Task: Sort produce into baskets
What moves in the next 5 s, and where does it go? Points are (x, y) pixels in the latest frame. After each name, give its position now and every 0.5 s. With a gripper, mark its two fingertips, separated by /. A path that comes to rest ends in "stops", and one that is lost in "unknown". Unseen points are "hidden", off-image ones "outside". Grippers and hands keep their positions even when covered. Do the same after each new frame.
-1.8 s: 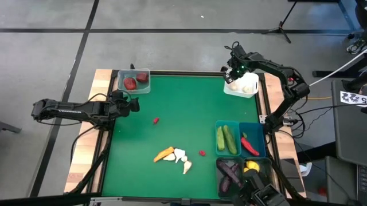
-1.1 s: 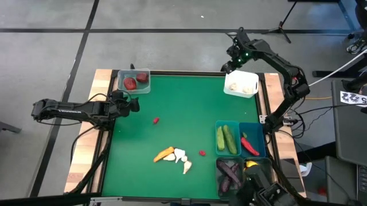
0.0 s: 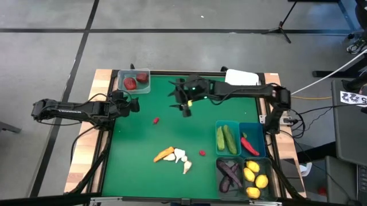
small red pepper: (156, 120) (156, 120) (156, 120) (156, 120) (156, 120) (156, 119) (156, 118) (172, 116) (192, 115) (214, 115) (242, 124)
robot's right gripper: (170, 106)/(169, 96) (159, 115)/(157, 105) (152, 123)/(149, 115) (154, 126)/(151, 118) (156, 124)/(153, 117) (156, 124)/(154, 117) (156, 122)/(155, 119) (158, 120)/(157, 118) (175, 113)/(173, 110) (214, 120)/(212, 118) (240, 129)/(241, 127)

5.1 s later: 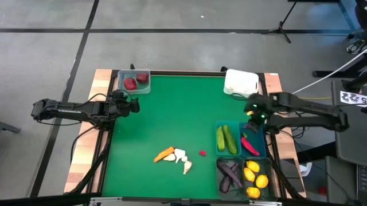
small red pepper: (247, 125) (251, 122) hidden hidden hidden hidden (256, 137) stops
robot's right gripper: (246, 129)/(246, 127) (247, 123)/(248, 121) (245, 126)/(247, 124) (247, 133)/(248, 131) (244, 138)/(246, 134) (242, 139)/(243, 134) (217, 139)/(217, 132) (205, 147)/(204, 138) (200, 150)/(200, 138) (200, 151)/(202, 139) (201, 155)/(204, 144)

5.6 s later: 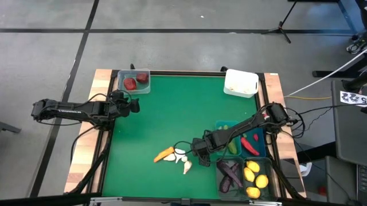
robot's right gripper: (201, 157)/(203, 146) (201, 152)/(202, 148) (205, 148)/(205, 145) (228, 136)/(229, 133) (247, 135)/(249, 133) (247, 138)/(250, 137) (244, 141)/(250, 136) (230, 134)/(233, 127) (204, 147)/(204, 135) (186, 150)/(185, 137) (179, 154)/(179, 142)

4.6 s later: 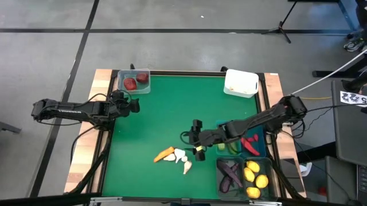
large white garlic bulb: (179, 154) (179, 154) (179, 154) (179, 154) (179, 154) (181, 146) (191, 126) (210, 103) (230, 80) (234, 73) (231, 77)
robot's right gripper: (185, 149)/(184, 137) (179, 155)/(178, 143) (177, 158)/(176, 147) (177, 158)/(177, 147) (178, 157)/(178, 149) (178, 151)/(178, 144) (189, 127)/(190, 121) (218, 100)/(221, 93) (237, 77)/(242, 72) (236, 74)/(241, 71) (231, 78)/(236, 75)

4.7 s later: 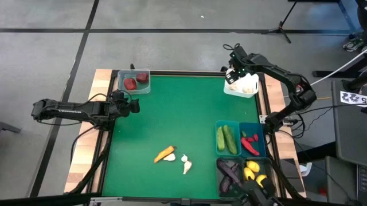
robot's right gripper: (233, 76)/(238, 73) (231, 79)/(236, 76) (231, 79)/(238, 75) (229, 75)/(235, 70) (209, 115)/(208, 105) (205, 160)/(199, 147) (188, 164)/(182, 154) (190, 173)/(183, 165) (190, 173)/(184, 166) (189, 171)/(185, 166) (188, 166)/(184, 161)

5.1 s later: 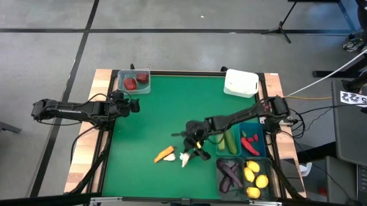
elongated cream garlic bulb: (185, 159) (195, 119) (219, 94) (227, 88) (235, 83) (239, 83) (239, 85) stops
robot's right gripper: (188, 161)/(184, 157) (196, 124)/(194, 118) (219, 98)/(219, 93) (238, 77)/(242, 73) (244, 74)/(249, 71) (242, 84)/(246, 81) (239, 85)/(247, 80) (226, 83)/(232, 79) (209, 119)/(206, 110) (186, 151)/(182, 139) (183, 159)/(181, 149)

